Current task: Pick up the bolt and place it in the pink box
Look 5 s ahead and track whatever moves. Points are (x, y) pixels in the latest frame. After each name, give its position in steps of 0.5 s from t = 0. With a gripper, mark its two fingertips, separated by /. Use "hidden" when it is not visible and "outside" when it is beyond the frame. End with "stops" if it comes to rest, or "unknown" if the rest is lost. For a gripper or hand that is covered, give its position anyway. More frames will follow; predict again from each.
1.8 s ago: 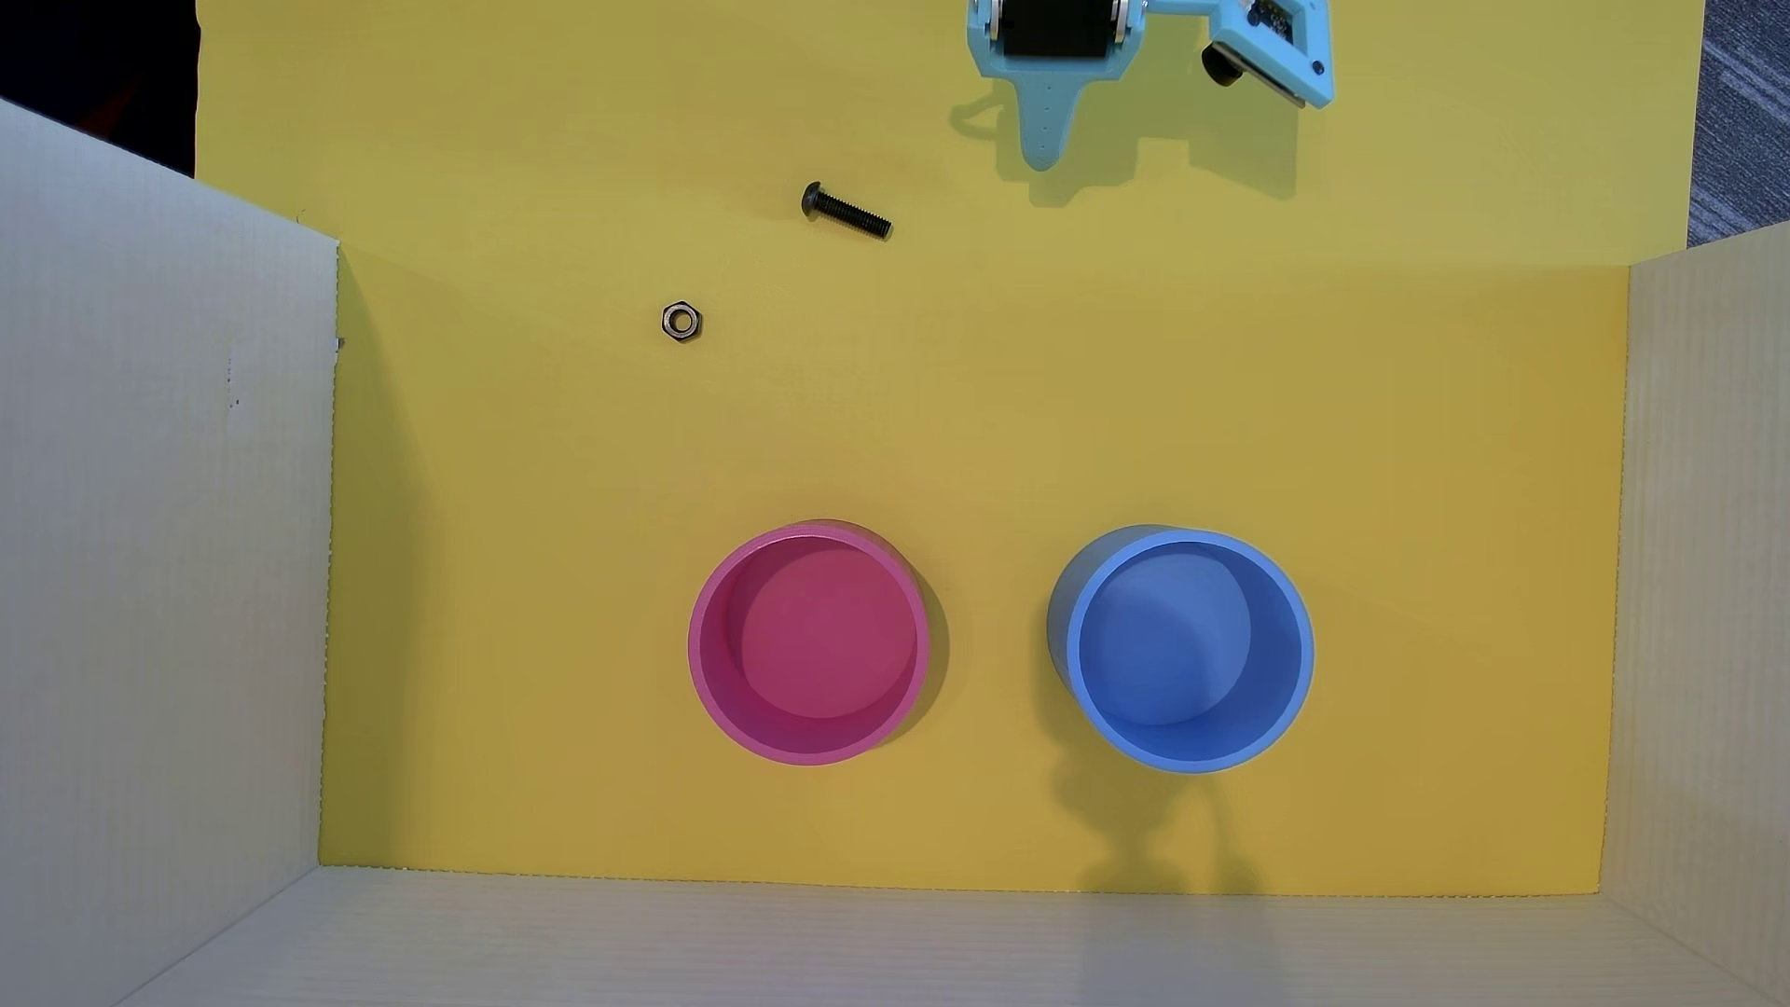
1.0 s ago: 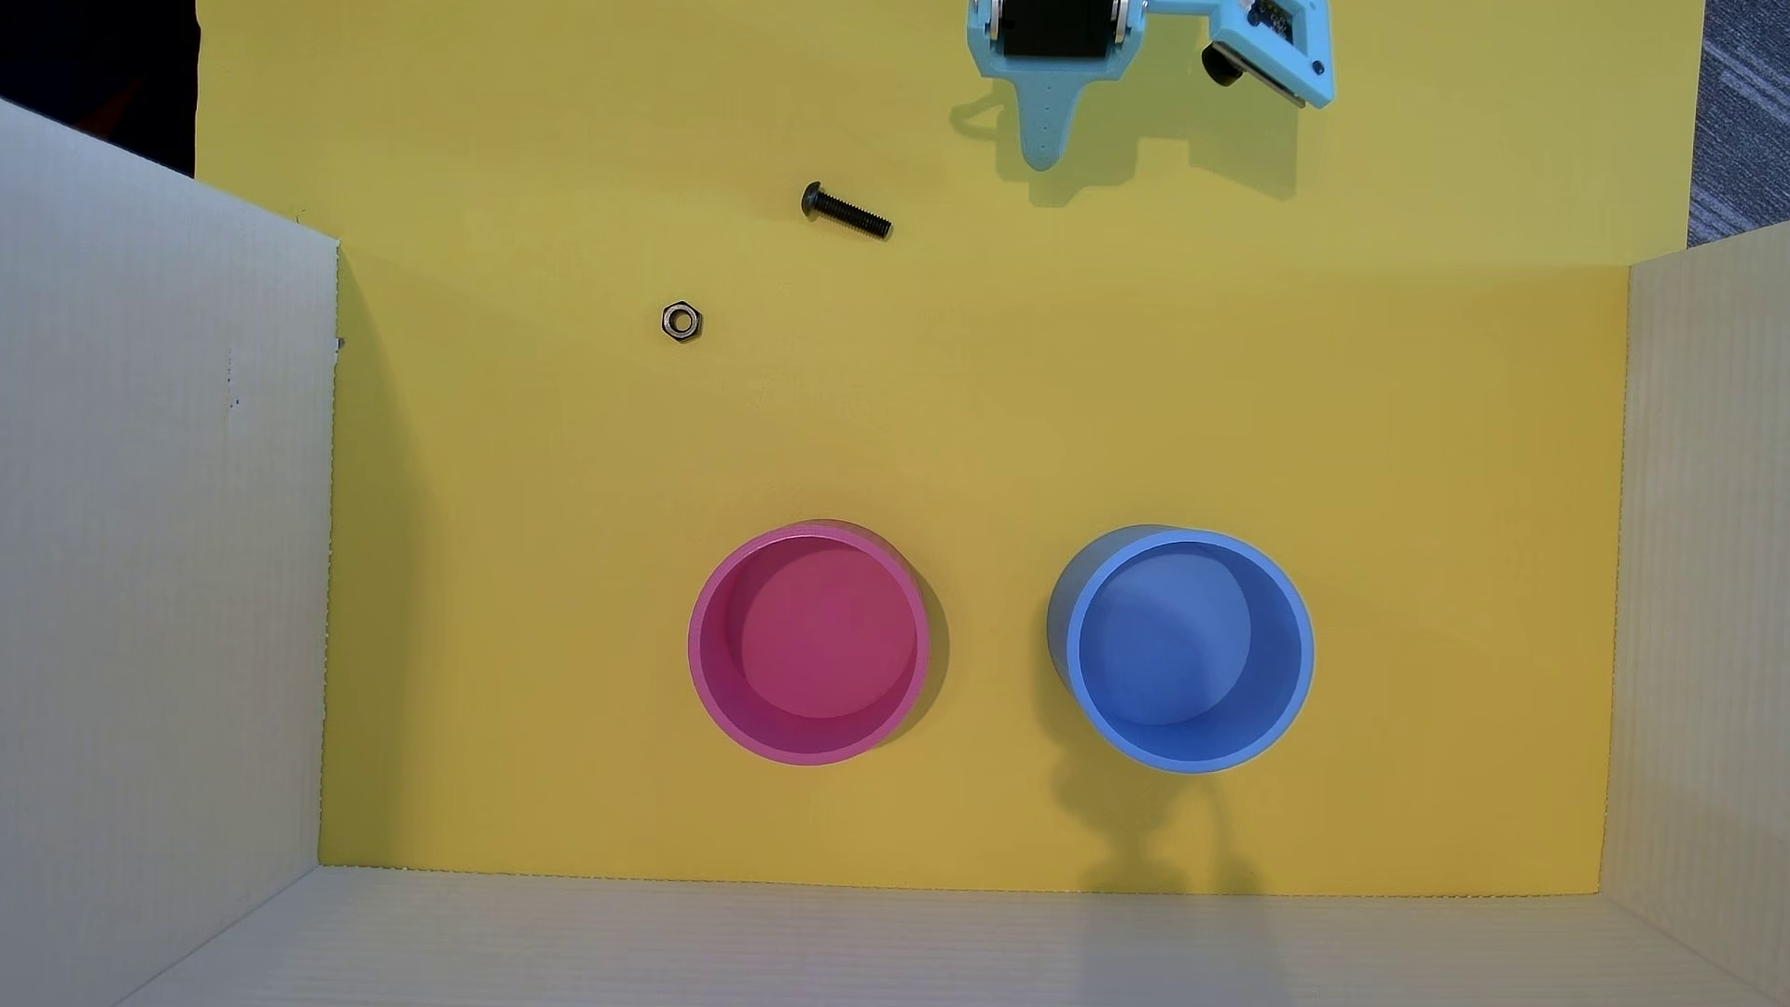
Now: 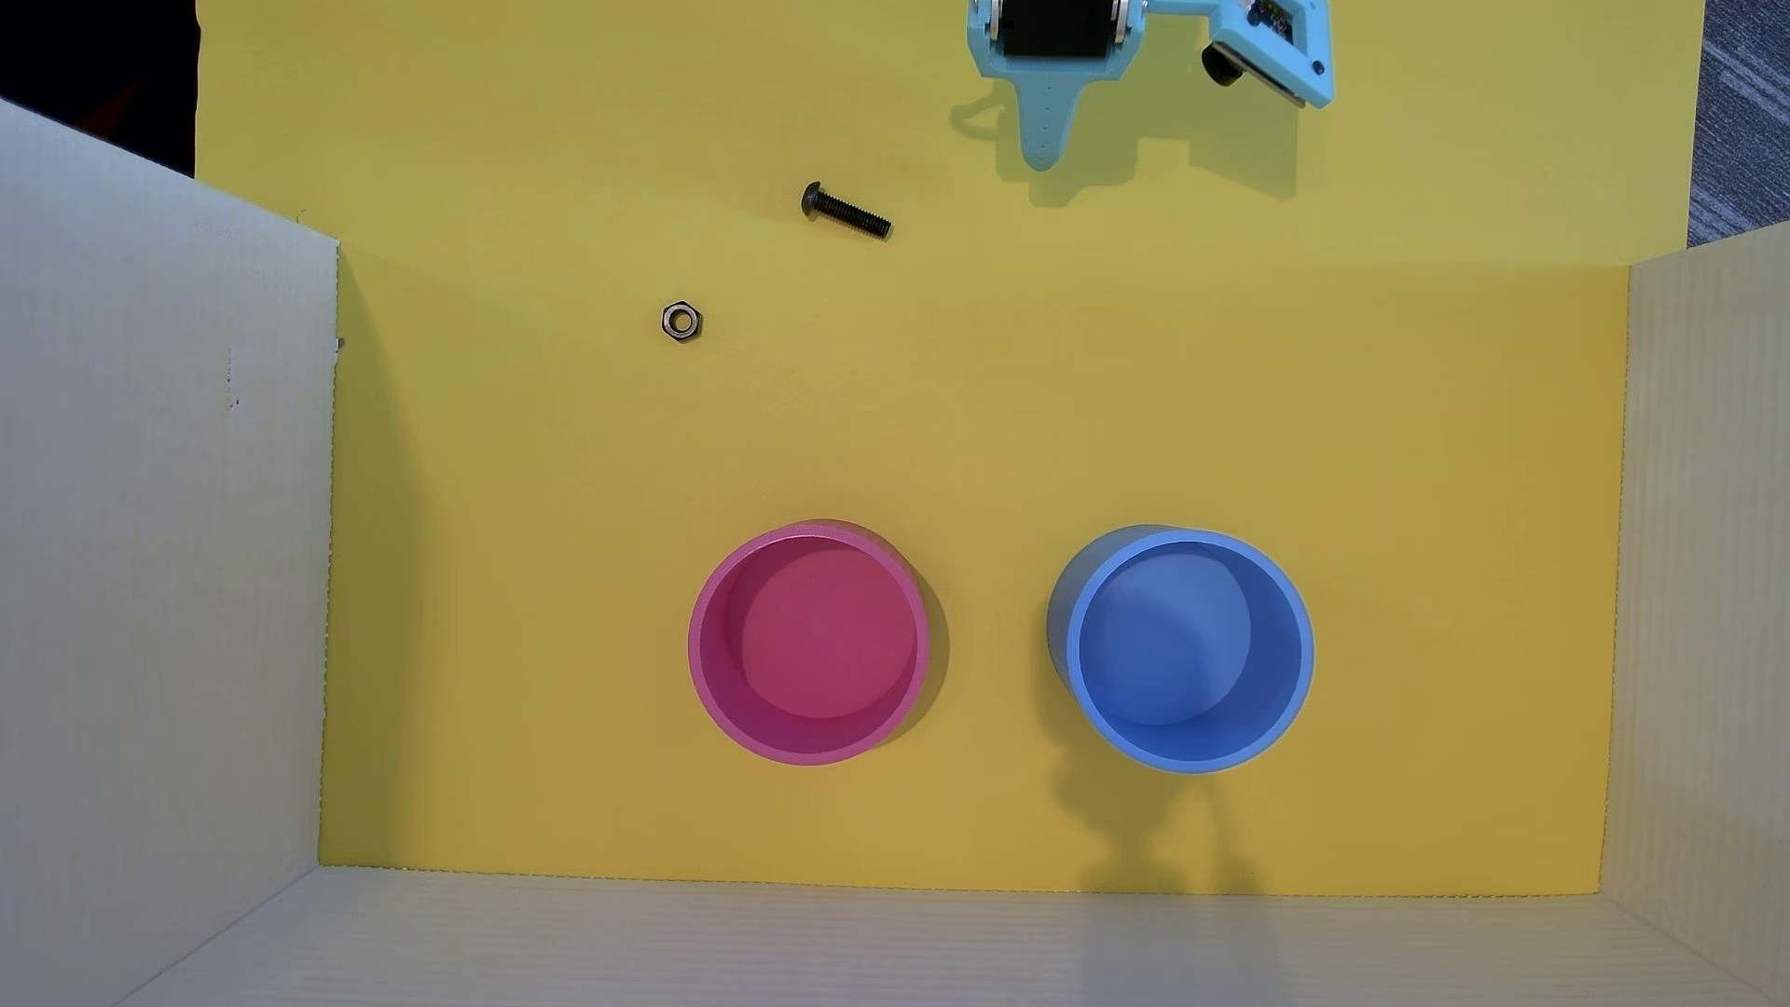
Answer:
gripper: (1033, 146)/(1033, 147) (1033, 146)/(1033, 147) (1033, 146)/(1033, 147) (1033, 146)/(1033, 147) (1033, 146)/(1033, 147) (1033, 146)/(1033, 147) (1033, 146)/(1033, 147) (1031, 169)/(1031, 169) (847, 153)/(847, 154) (726, 106)/(726, 106) (716, 119)/(715, 120)

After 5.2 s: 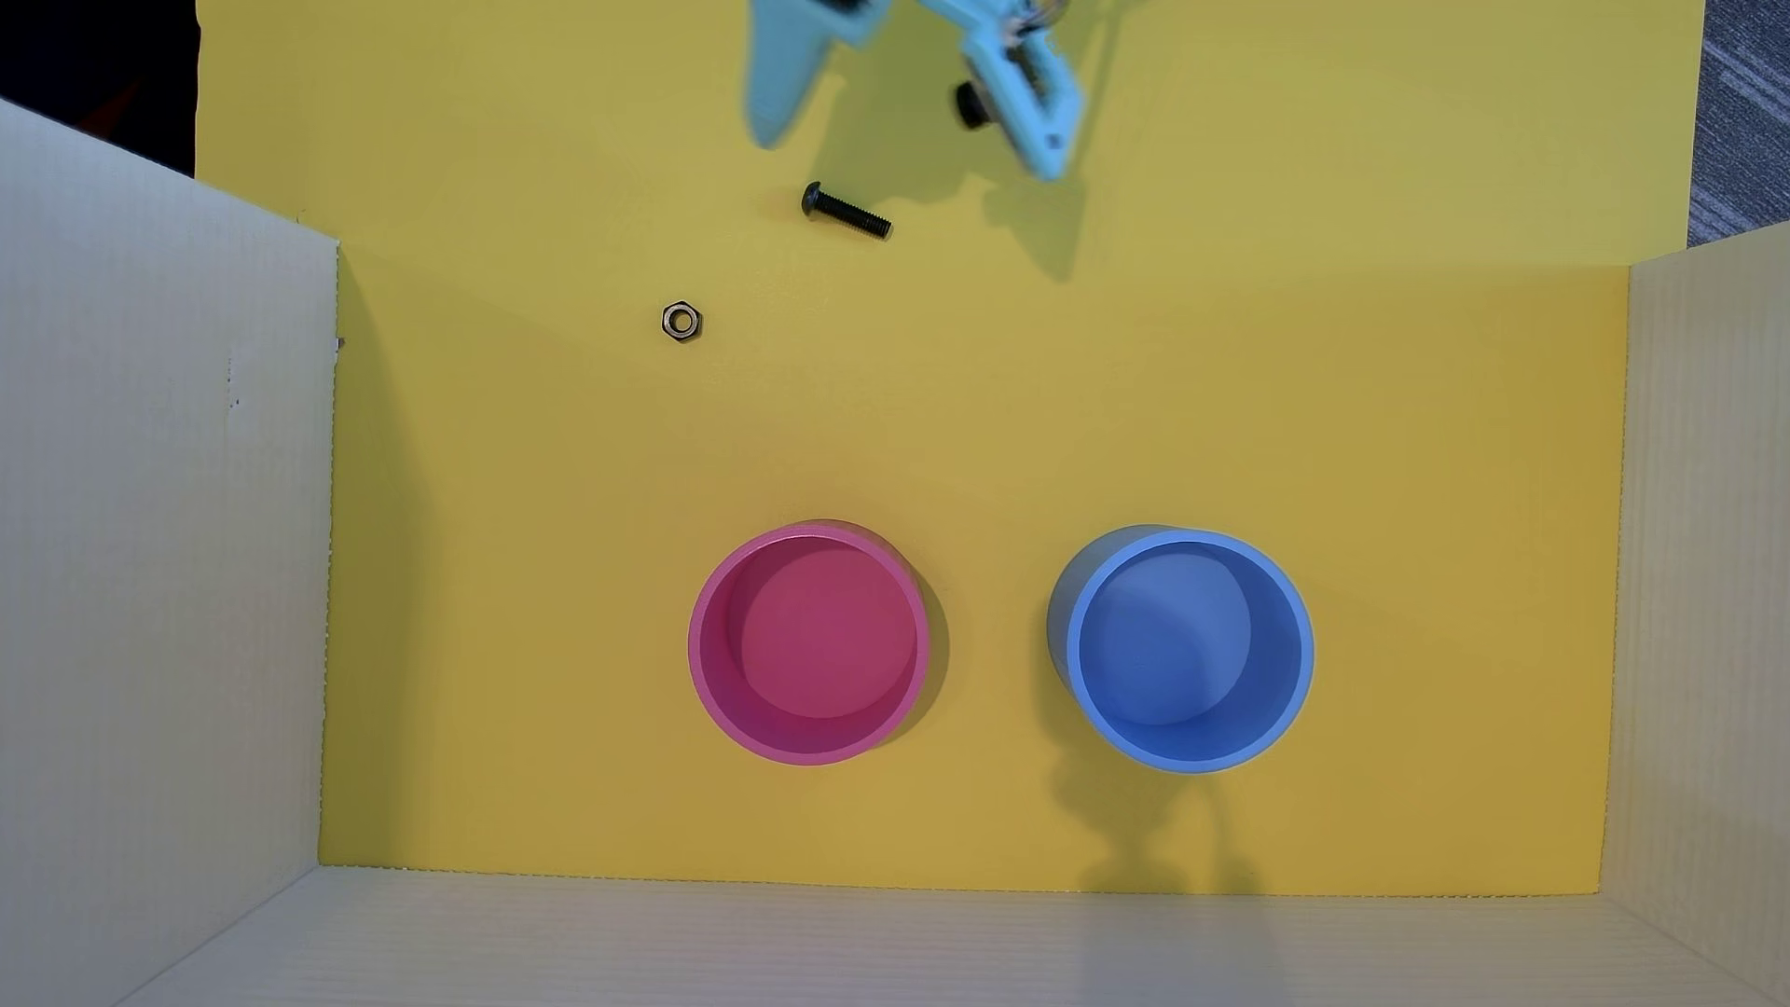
black bolt: (845, 210) (845, 210) (845, 210) (845, 210) (845, 210) (845, 210) (845, 210) (845, 211) (840, 221) (819, 266) (797, 310)
gripper: (777, 133)/(775, 135) (819, 125)/(813, 145) (850, 134)/(844, 170) (860, 148)/(853, 186) (855, 176)/(848, 212) (846, 191)/(839, 226) (846, 191)/(839, 226) (852, 179)/(843, 214) (851, 182)/(842, 216) (843, 193)/(841, 200) (780, 263)/(778, 269)

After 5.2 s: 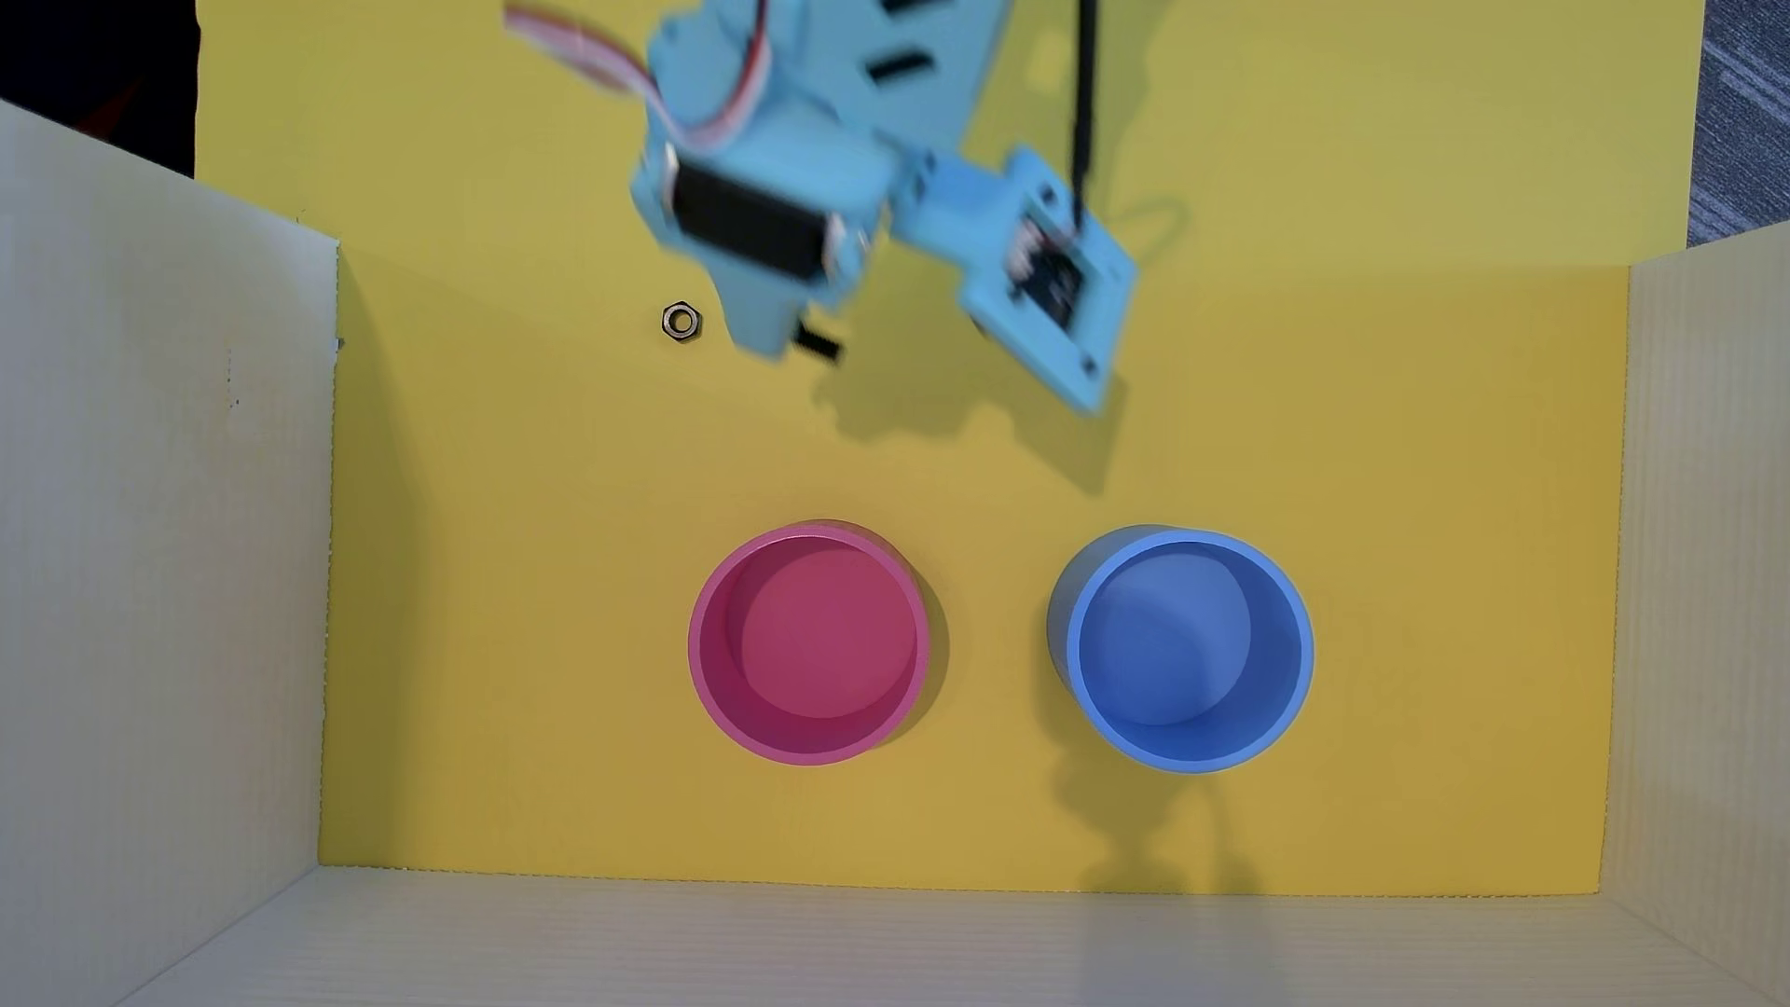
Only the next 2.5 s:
black bolt: (789, 327) (831, 484) hidden hidden hidden (889, 613)
gripper: (796, 320)/(794, 328) (821, 528)/(819, 536) (856, 579)/(855, 587) (866, 581)/(853, 639) (888, 470)/(888, 472) (953, 299)/(953, 300)

